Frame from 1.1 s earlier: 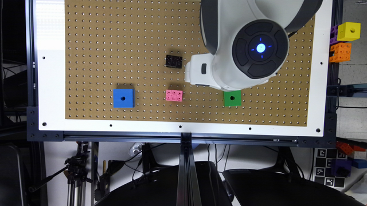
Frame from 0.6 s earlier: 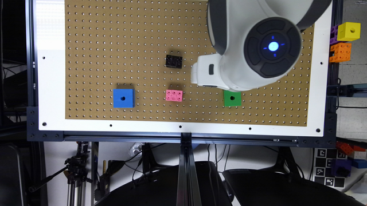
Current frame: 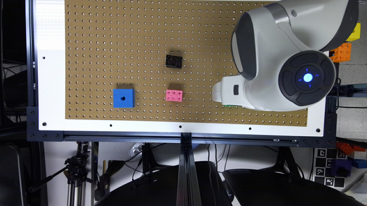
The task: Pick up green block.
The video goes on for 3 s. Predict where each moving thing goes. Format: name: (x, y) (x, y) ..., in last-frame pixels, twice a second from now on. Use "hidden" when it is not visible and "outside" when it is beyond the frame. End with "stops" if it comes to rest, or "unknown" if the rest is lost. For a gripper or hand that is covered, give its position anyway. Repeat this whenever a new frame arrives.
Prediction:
gripper: (241, 96) (238, 96) (235, 95) (233, 97) (232, 102) stops

